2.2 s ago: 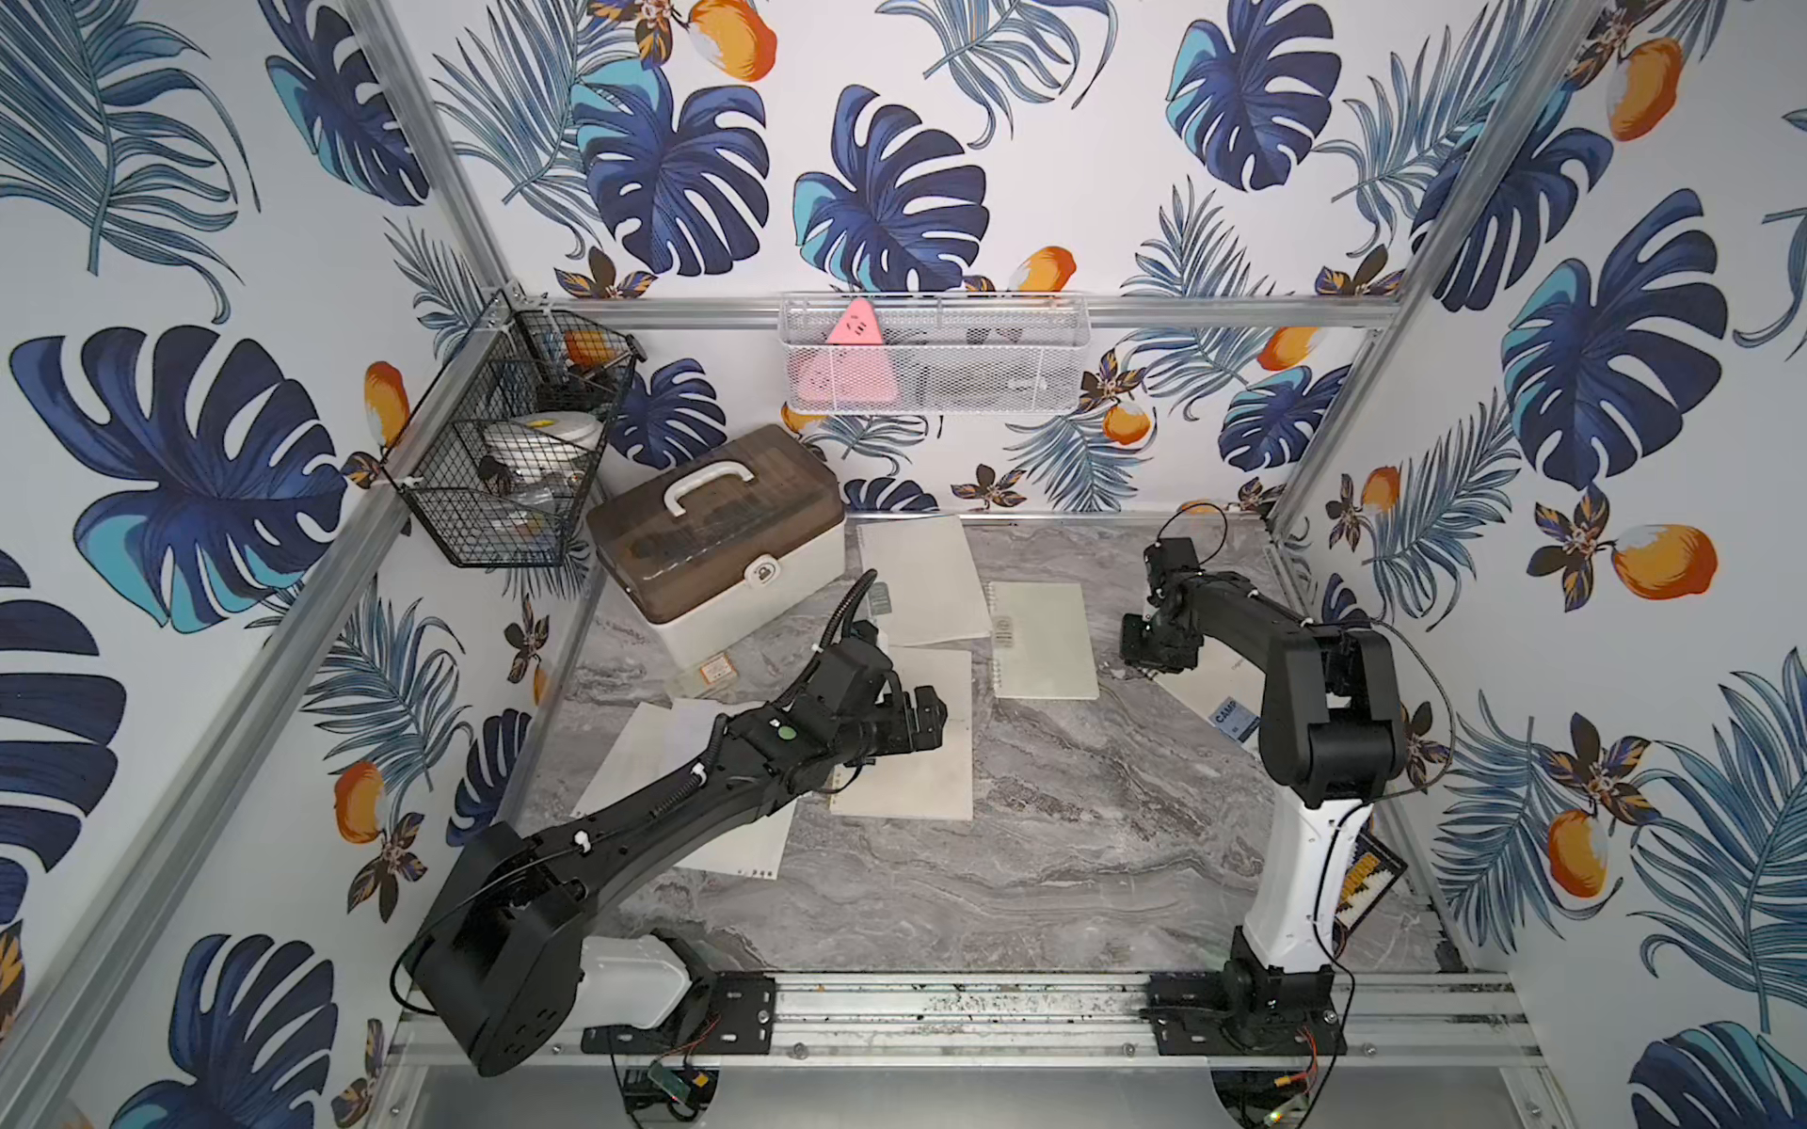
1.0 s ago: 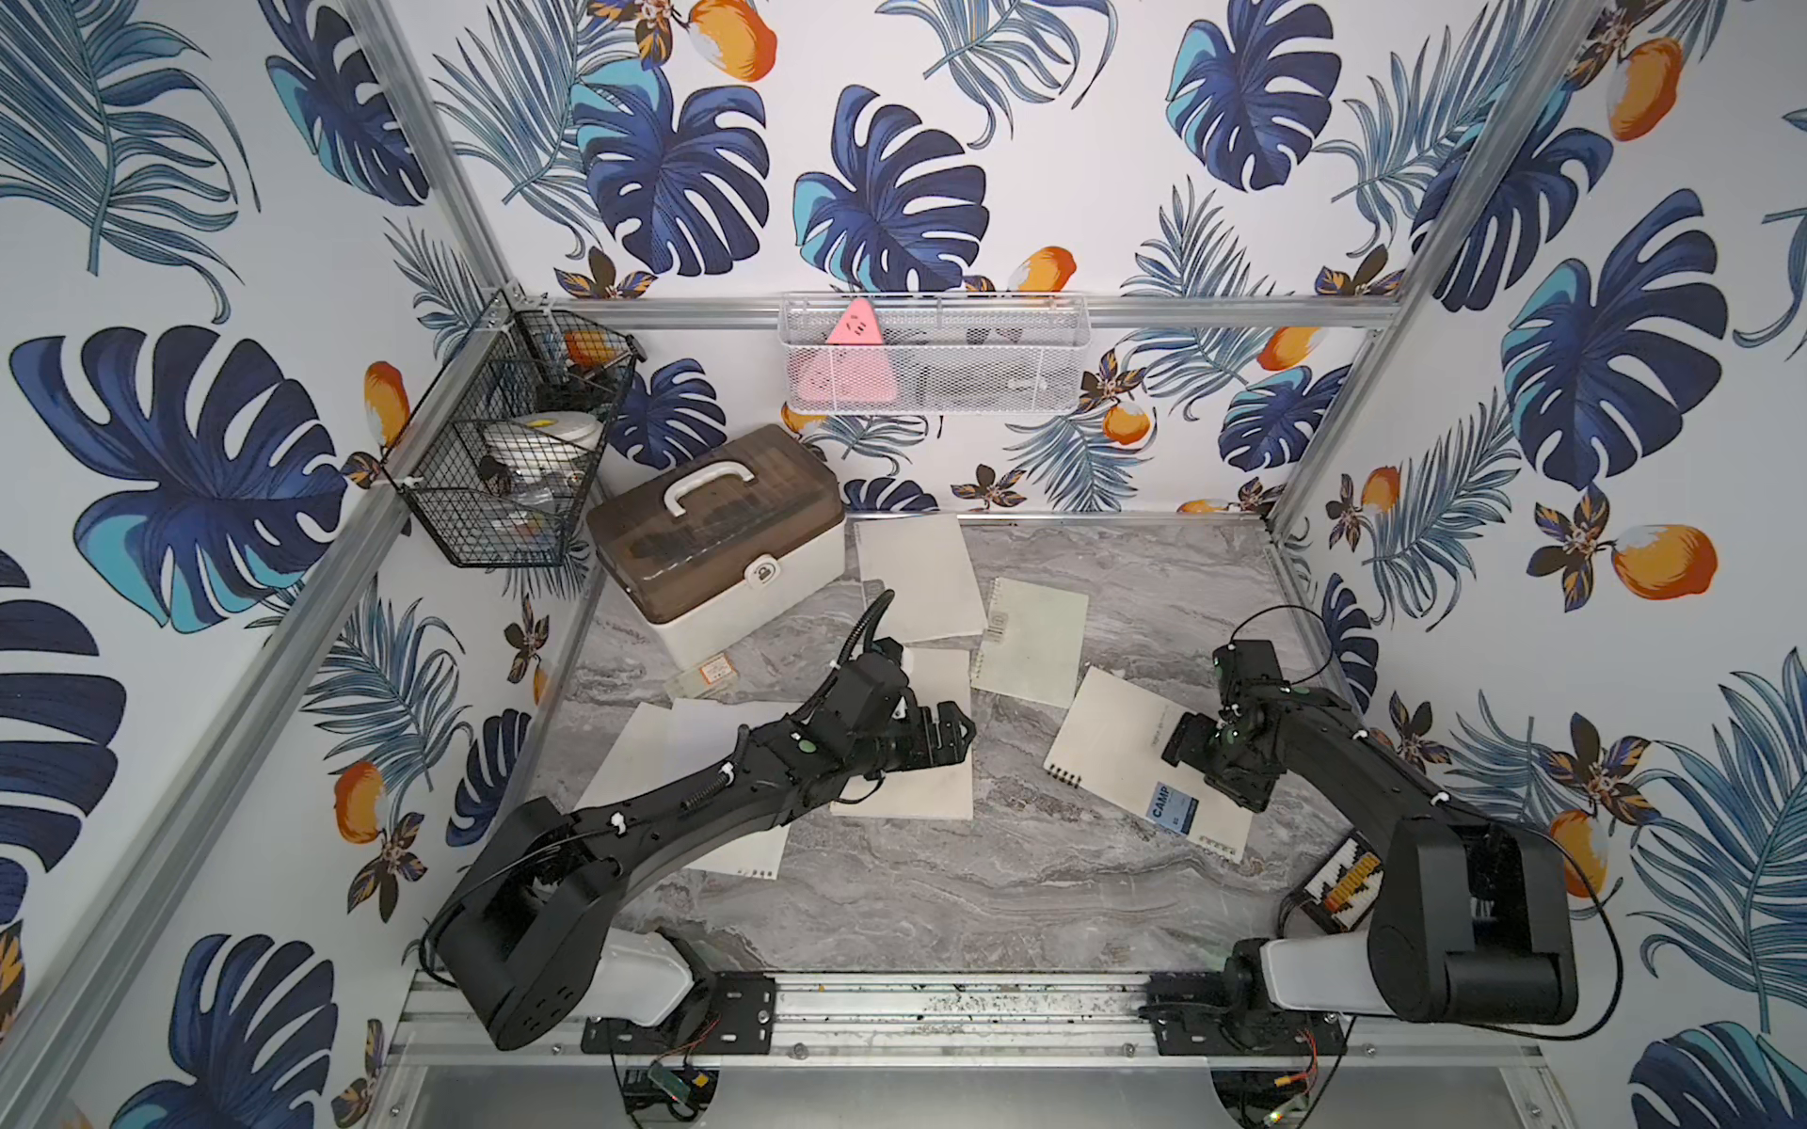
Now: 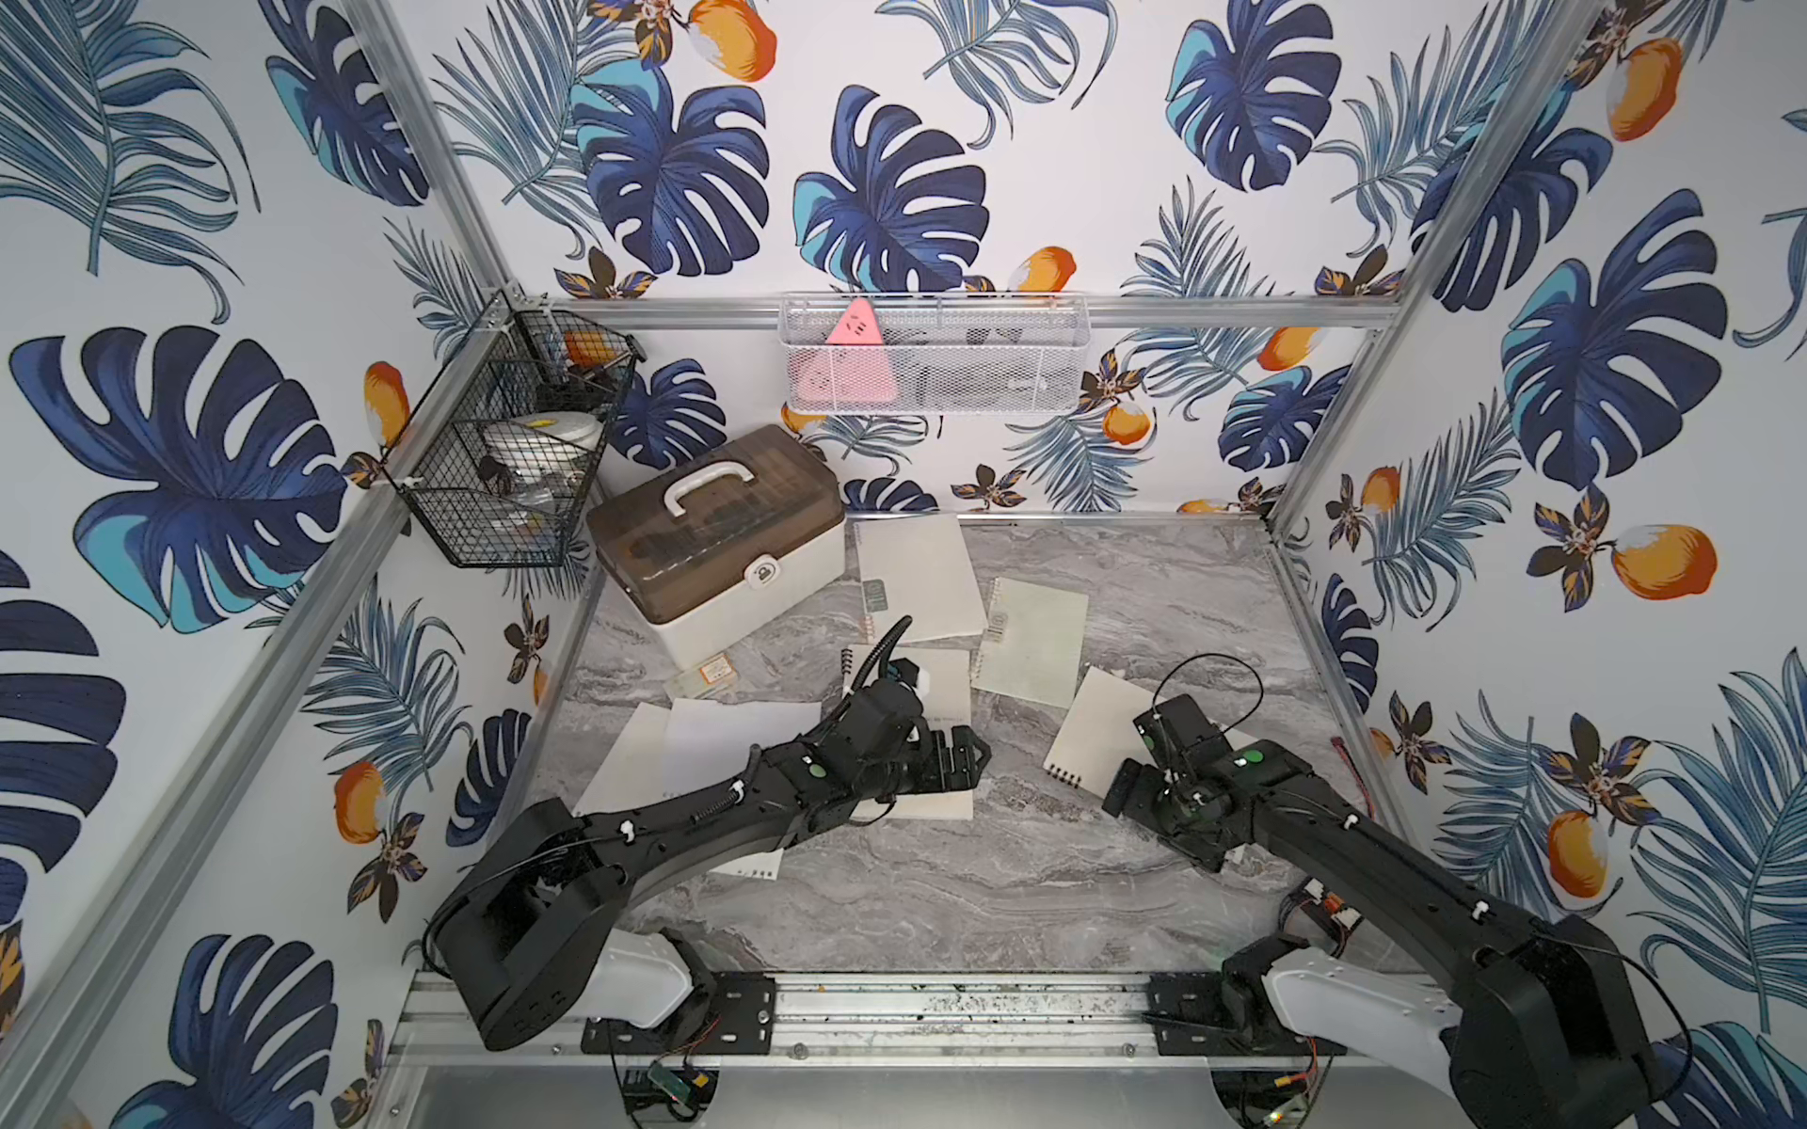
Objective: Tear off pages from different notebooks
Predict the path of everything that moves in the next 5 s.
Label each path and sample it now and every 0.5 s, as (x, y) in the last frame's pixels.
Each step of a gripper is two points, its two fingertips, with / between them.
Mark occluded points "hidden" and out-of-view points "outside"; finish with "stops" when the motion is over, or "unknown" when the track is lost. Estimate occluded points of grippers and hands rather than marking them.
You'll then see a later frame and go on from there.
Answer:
cream spiral notebook with blue label: (1160, 762) (1158, 762) (1151, 750) (1144, 734) (1141, 728) (1073, 785) (1059, 787) (1056, 785) (1047, 780) (1024, 773) (998, 770)
beige spiral notebook: (903, 734) (903, 734) (903, 734) (903, 734) (903, 734) (903, 734) (903, 734) (900, 733) (887, 733) (865, 739) (849, 742)
robot's left gripper: (928, 759)/(990, 754) (922, 759)/(984, 754) (918, 765)/(981, 760) (918, 768)/(981, 763) (898, 766)/(962, 761) (912, 771)/(974, 764) (943, 779)/(1003, 772) (961, 803)/(1023, 800) (980, 793)/(1041, 790) (952, 798)/(1007, 788) (891, 744)/(927, 719)
robot's right gripper: (1117, 804)/(1183, 843) (1169, 808)/(1227, 865) (1095, 827)/(1132, 849) (1140, 727)/(1191, 761) (1158, 657)/(1202, 683) (1094, 749)/(1138, 771) (1083, 760)/(1109, 774) (1090, 761)/(1122, 776) (1078, 740)/(1104, 755) (1039, 710)/(1059, 729) (939, 726)/(959, 739)

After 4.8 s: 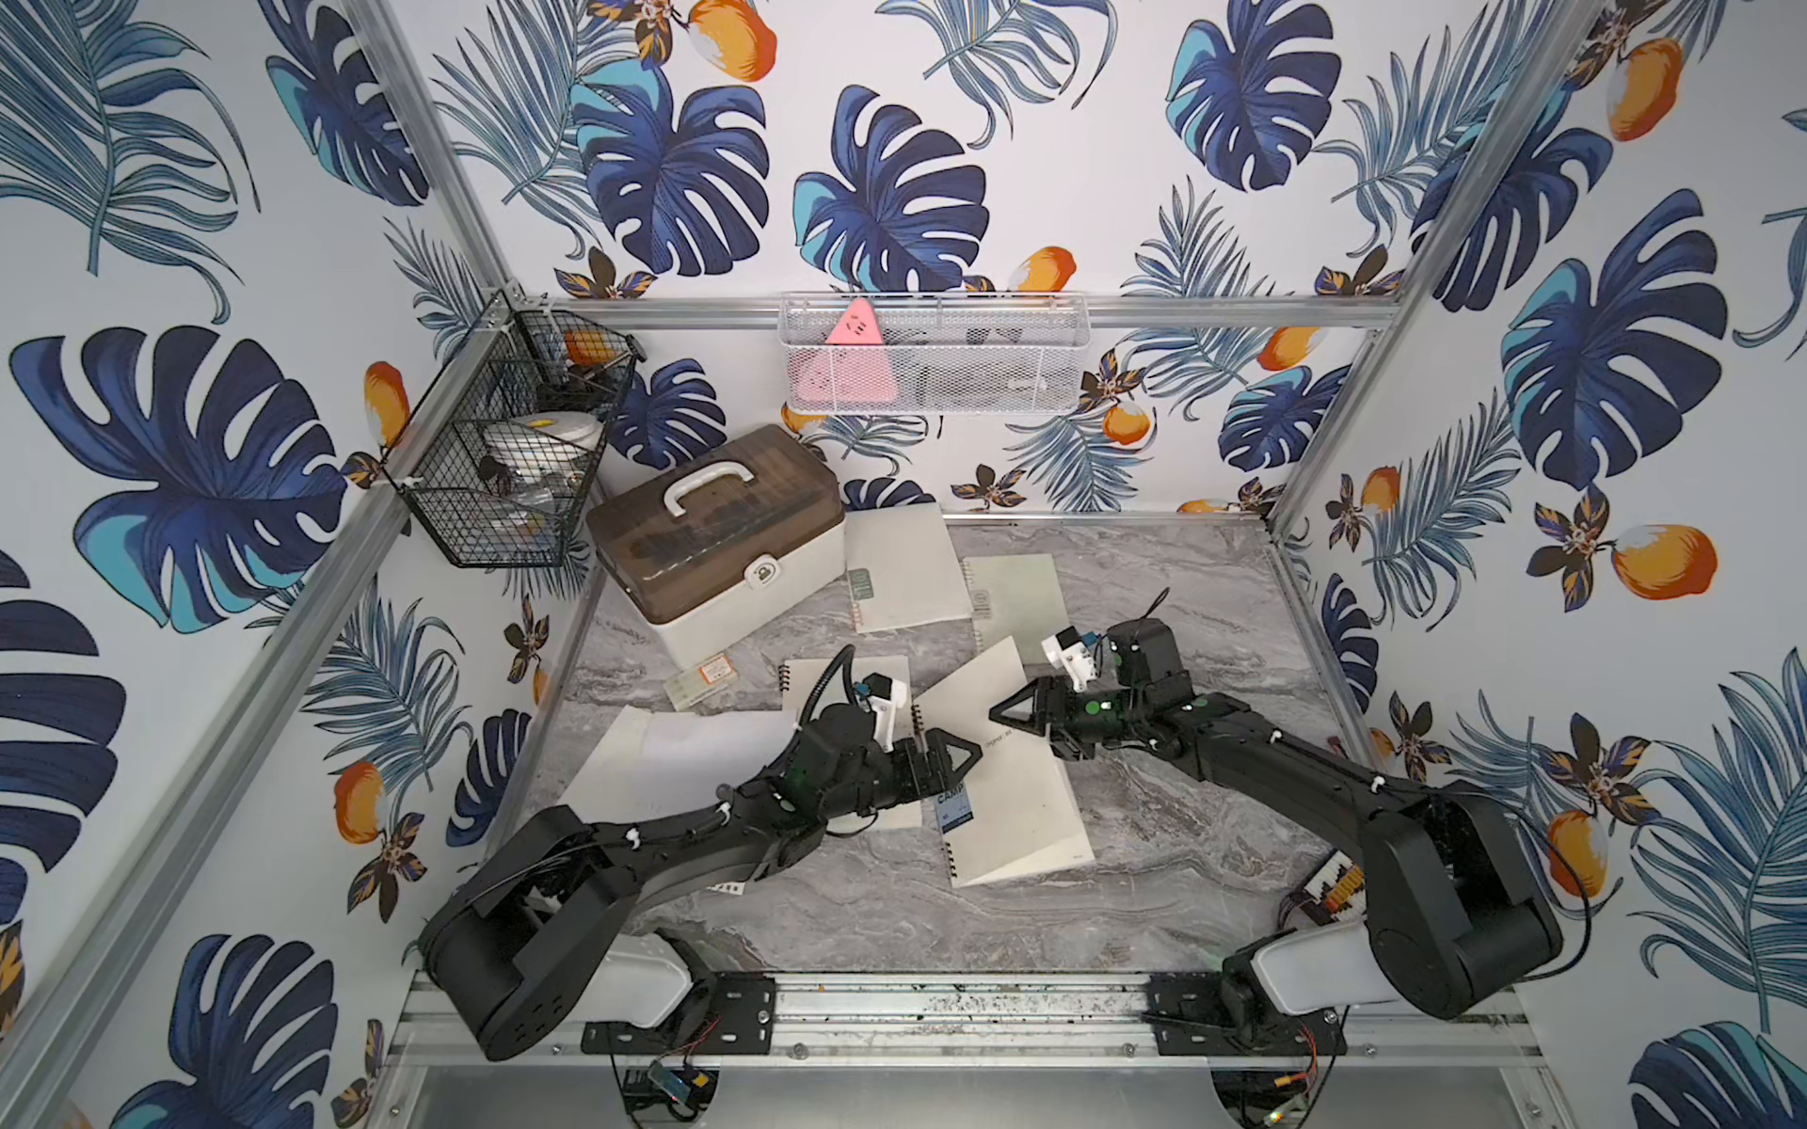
cream spiral notebook with blue label: (1002, 768) (991, 774) (979, 780) (971, 785) (968, 787) stops
robot's left gripper: (933, 767)/(978, 751) (855, 707)/(886, 674) (853, 715)/(878, 681) (852, 726)/(882, 692) (857, 729)/(887, 695) (861, 727)/(890, 692) stops
robot's right gripper: (989, 715)/(1008, 732) (875, 761)/(895, 759) (1014, 710)/(1046, 718) (1043, 736)/(1072, 744) (1036, 731)/(1064, 738) (1039, 737)/(1069, 743) (1038, 739)/(1058, 742) (1024, 741)/(1045, 739) stops

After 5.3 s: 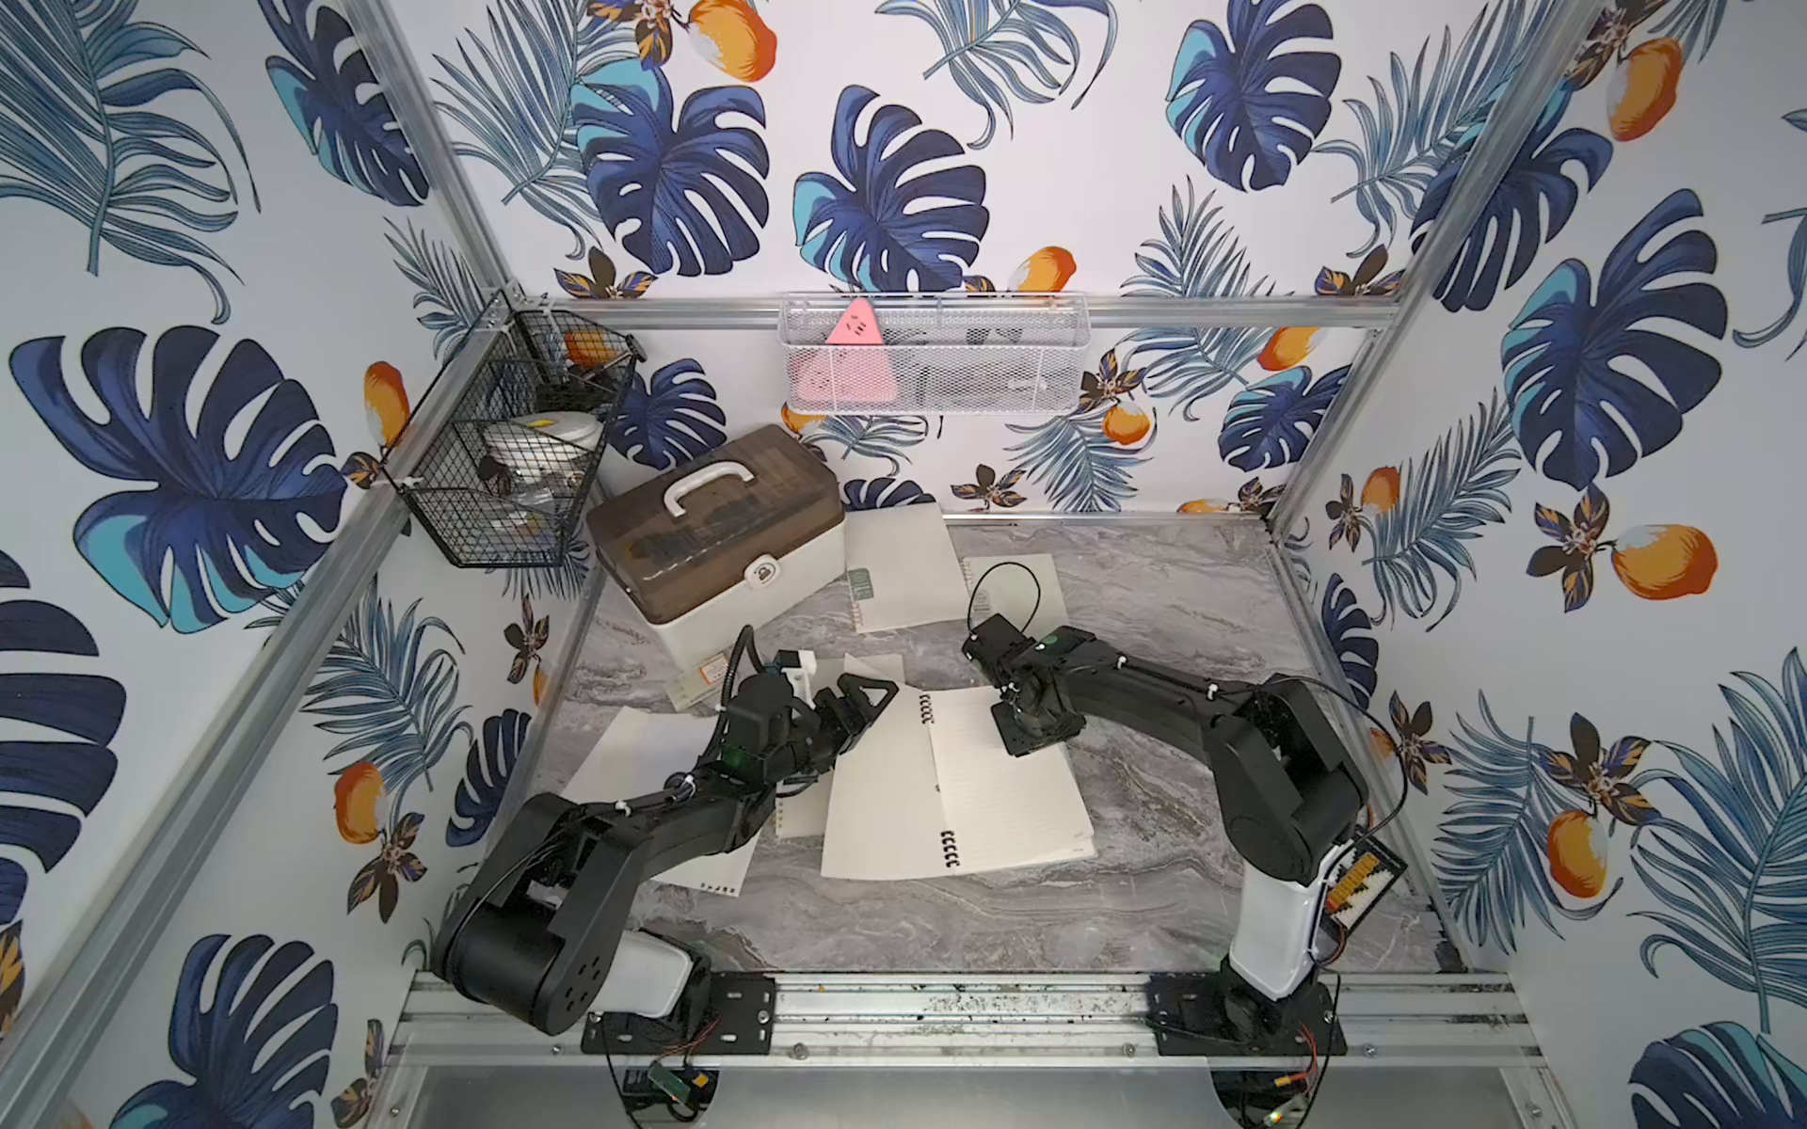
robot's right gripper: (1023, 740)/(1051, 729) (1026, 736)/(1054, 726) (1031, 736)/(1059, 726) (1024, 733)/(1053, 723) (1021, 726)/(1051, 716) (1008, 728)/(1039, 718) (1010, 736)/(1030, 735) (1023, 731)/(1048, 729) (1026, 732)/(1057, 726) (1023, 734)/(1055, 727) (1074, 719)/(1102, 722)

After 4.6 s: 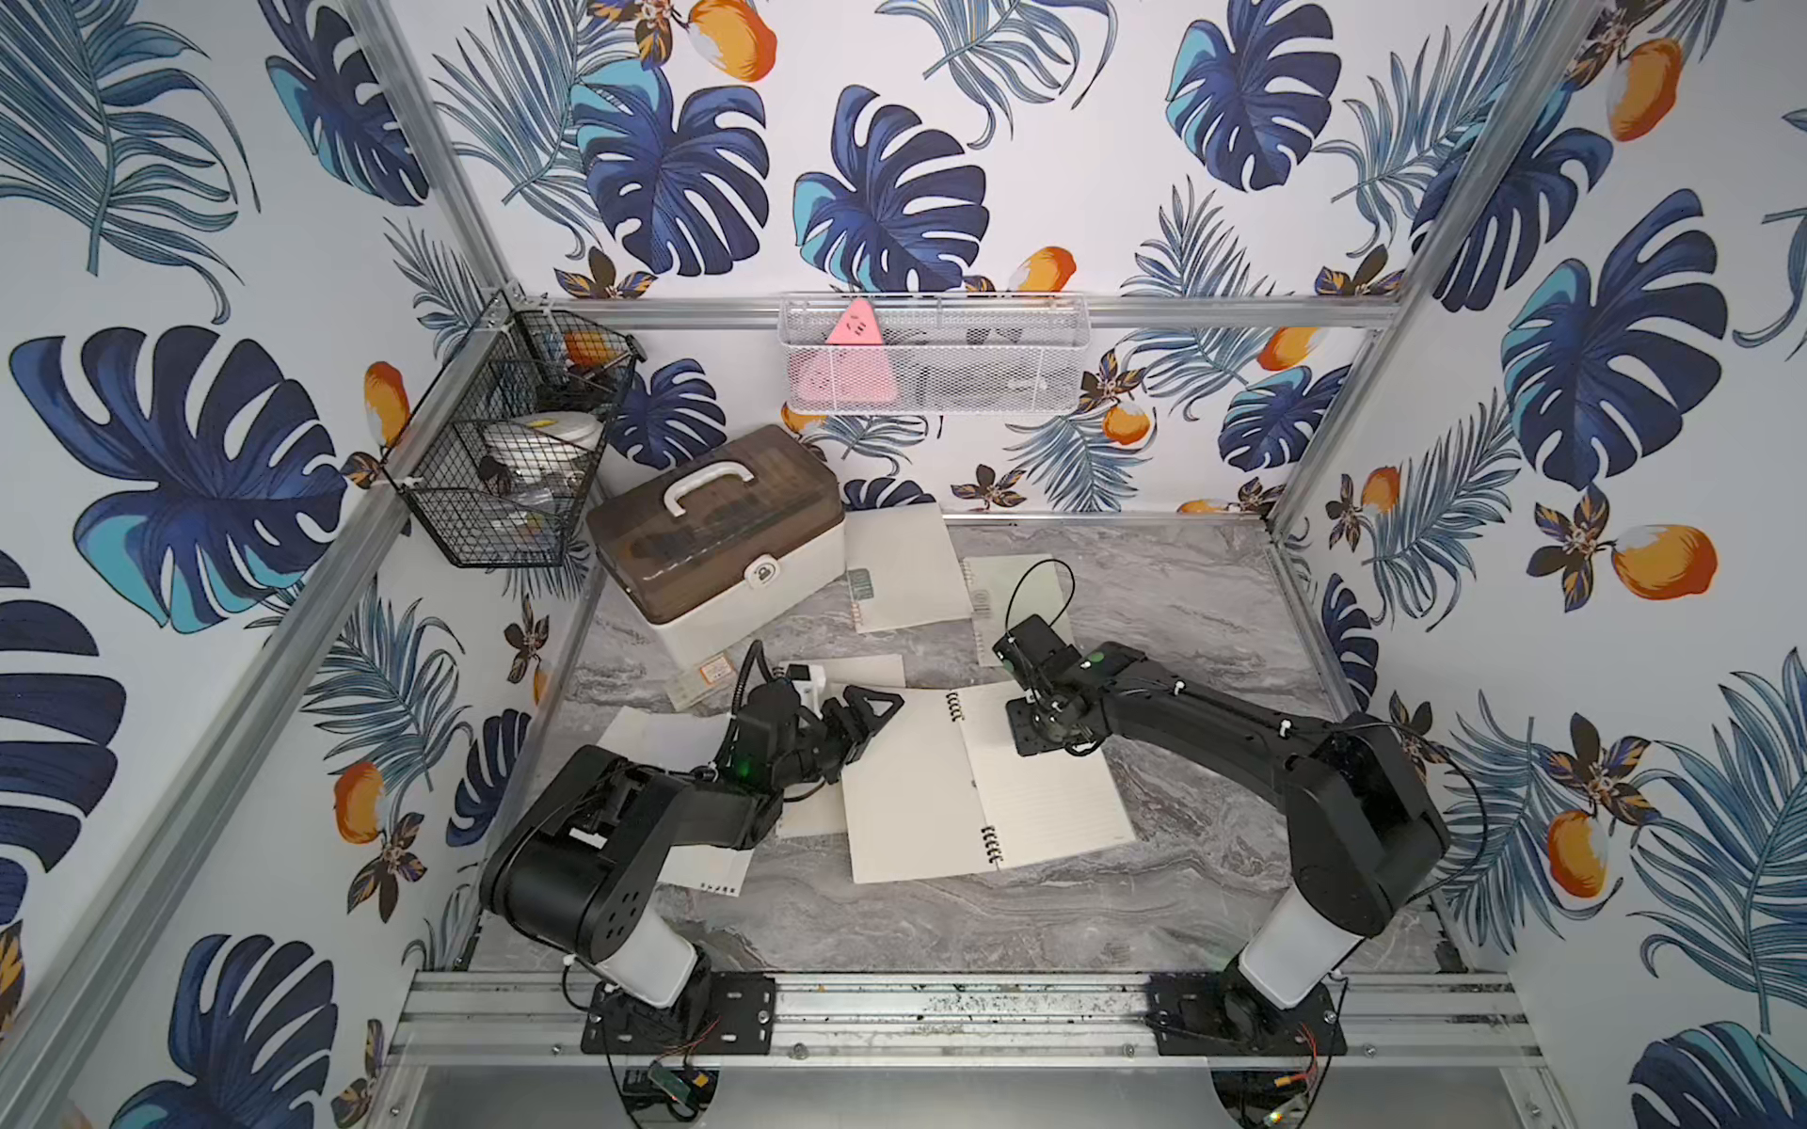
robot's right gripper: (1024, 735)/(1056, 728) (1070, 720)/(1096, 723) (1069, 721)/(1095, 725) (1067, 720)/(1091, 724) (1061, 721)/(1084, 726) (1071, 715)/(1096, 722) (1070, 722)/(1093, 729) (1062, 711)/(1086, 717) (1021, 727)/(1039, 731) (1014, 737)/(1025, 740) (1019, 743)/(1034, 742)

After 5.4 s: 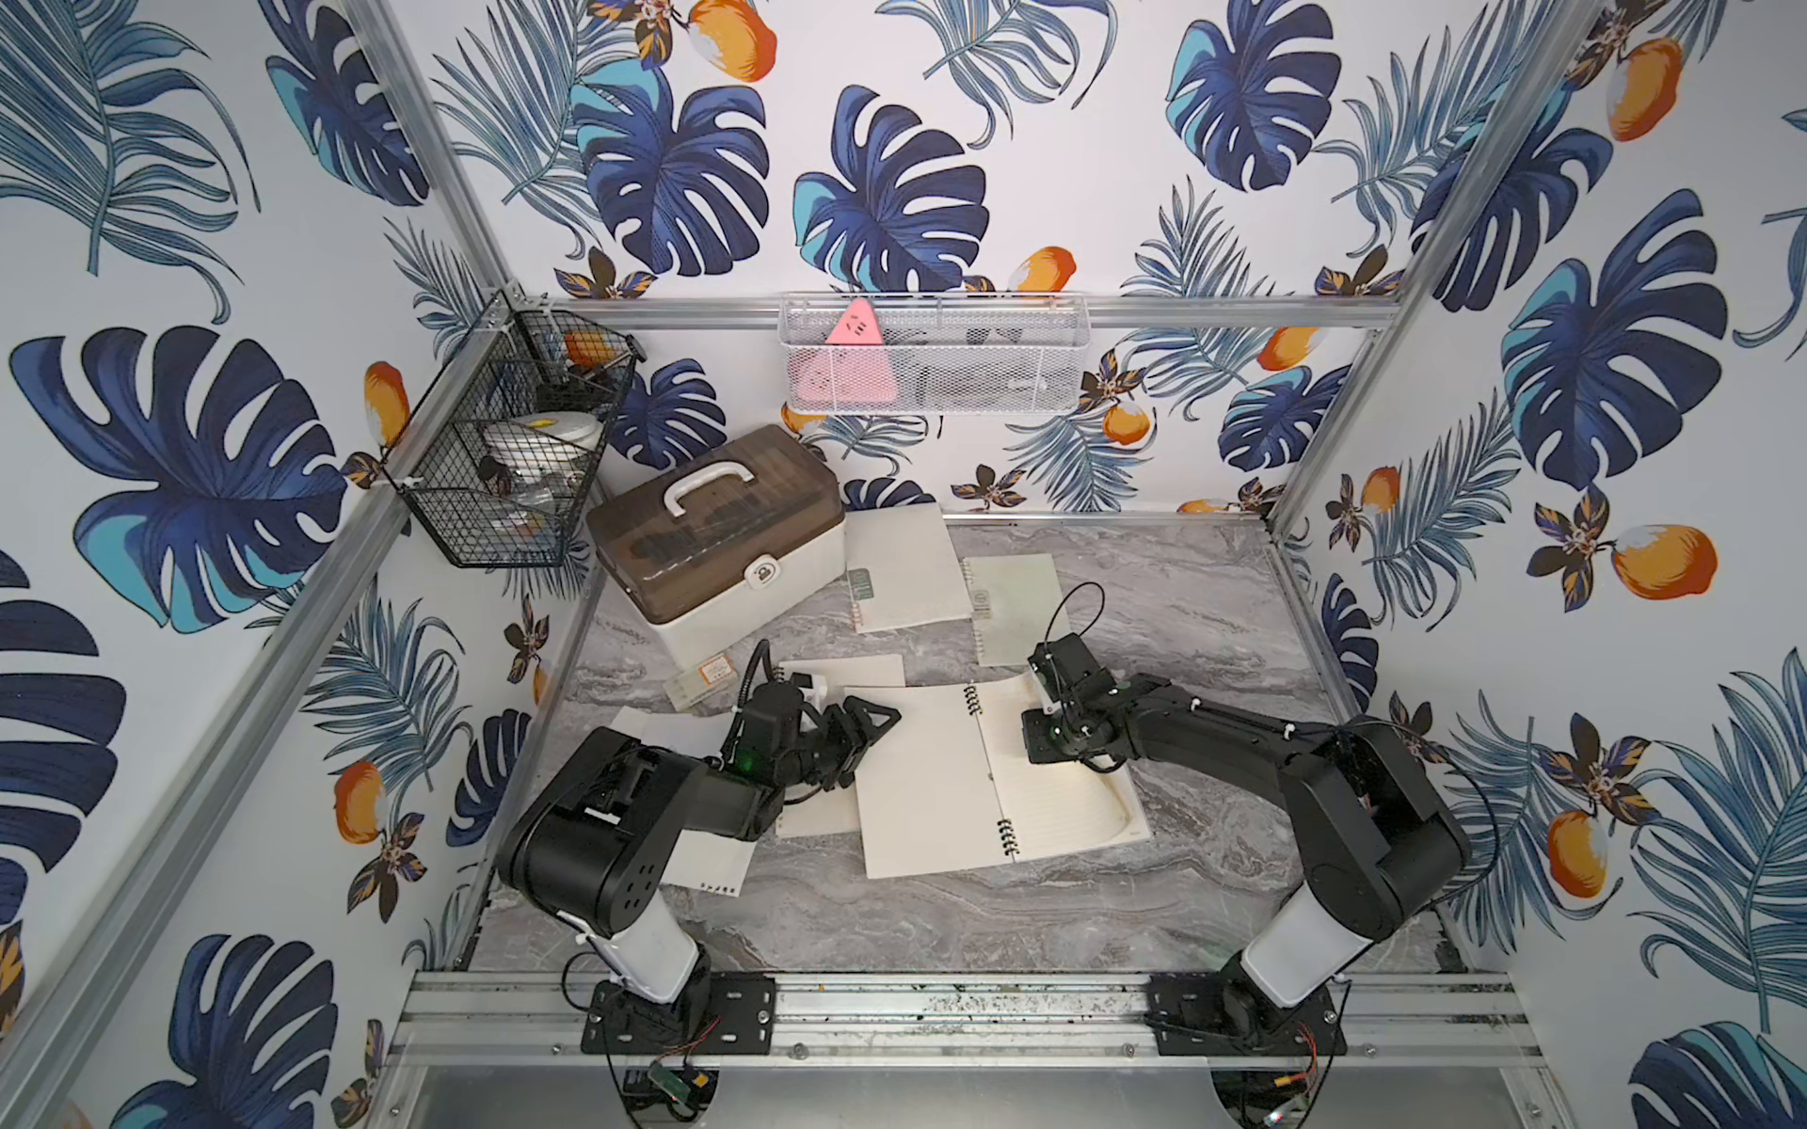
robot's right gripper: (1031, 743)/(1051, 740) (1032, 747)/(1050, 743) (1018, 745)/(1030, 747) (1027, 741)/(1030, 741) (1026, 745)/(1034, 744) (1024, 755)/(1045, 750) (1026, 758)/(1057, 750) (1025, 761)/(1062, 751) (1031, 759)/(1068, 749) (1036, 755)/(1081, 742) (1033, 752)/(1087, 733)

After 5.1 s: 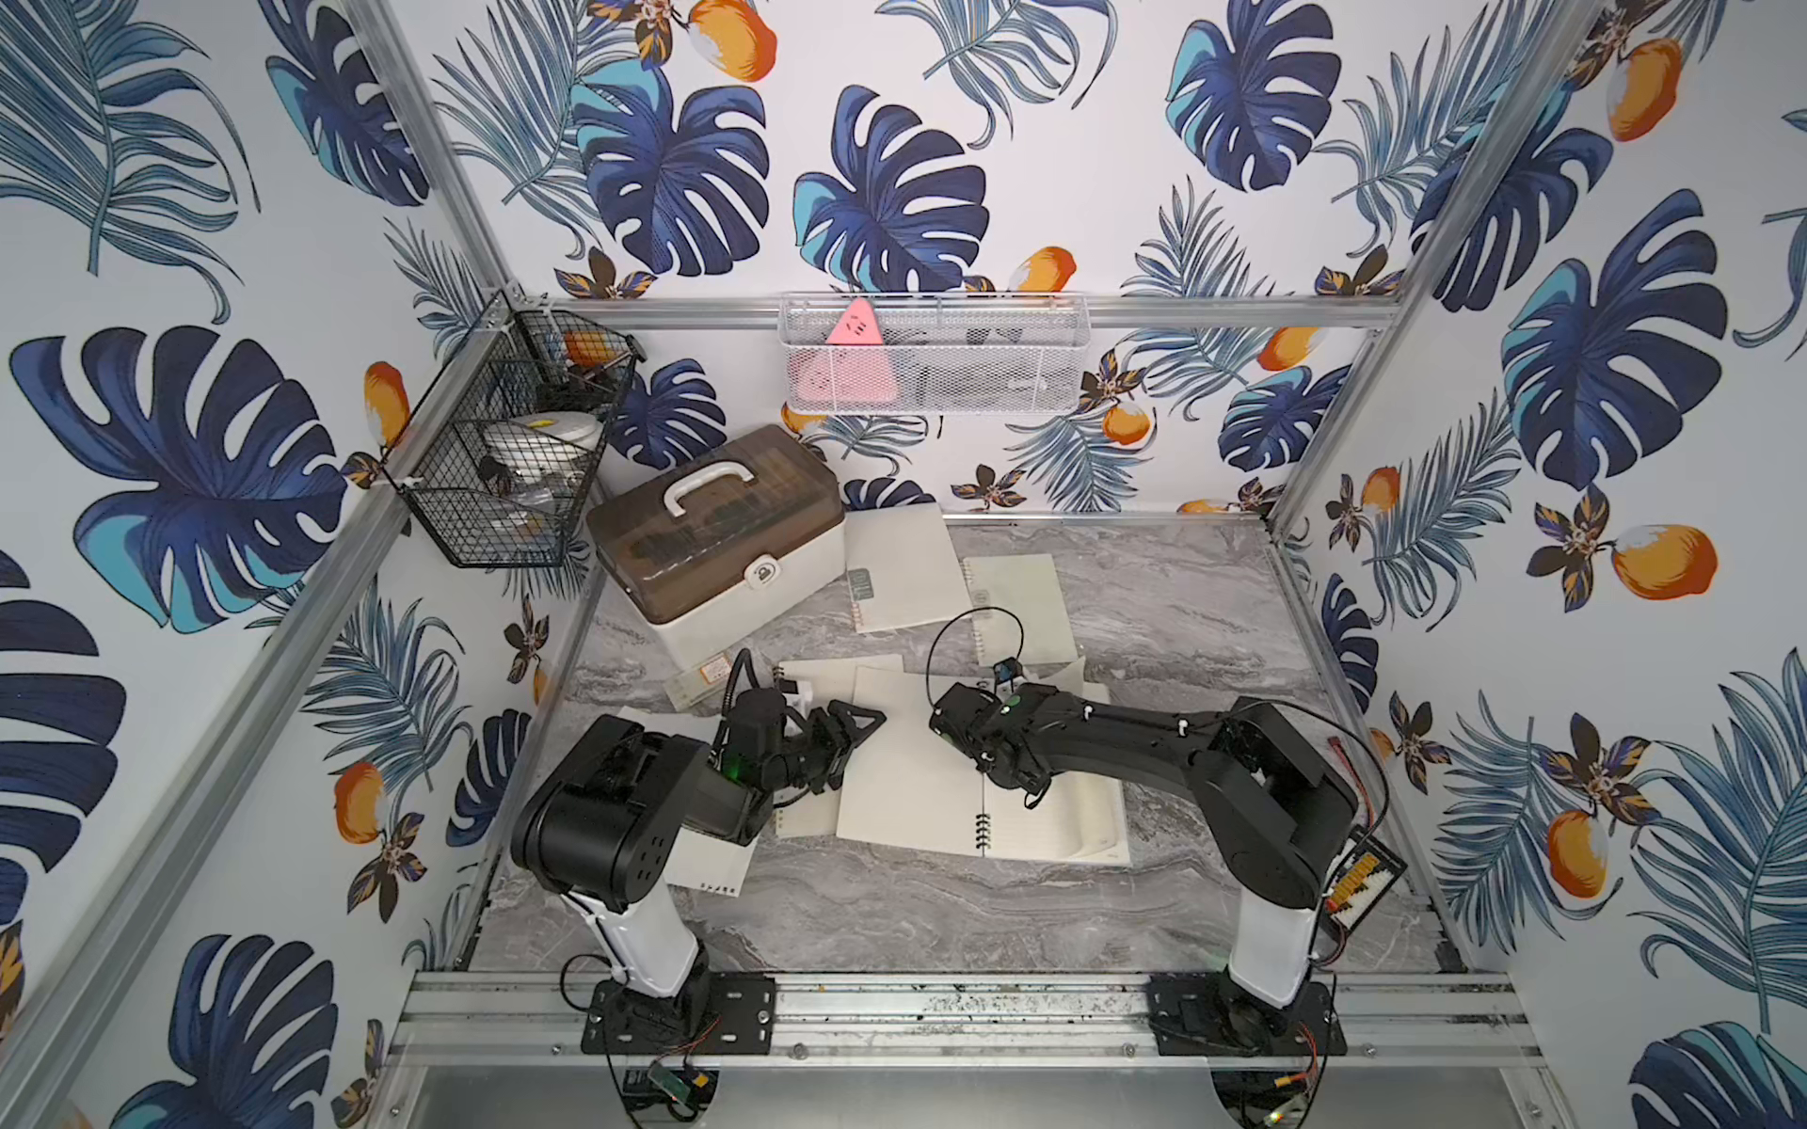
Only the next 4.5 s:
robot's right gripper: (1032, 752)/(1087, 732) (1037, 753)/(1088, 733) (1065, 753)/(1113, 755) (1056, 717)/(1095, 731) (1077, 731)/(1116, 744) (1078, 731)/(1114, 744) (1079, 731)/(1114, 743) (1076, 727)/(1110, 740) (1055, 730)/(1084, 744) (1065, 706)/(1073, 710)

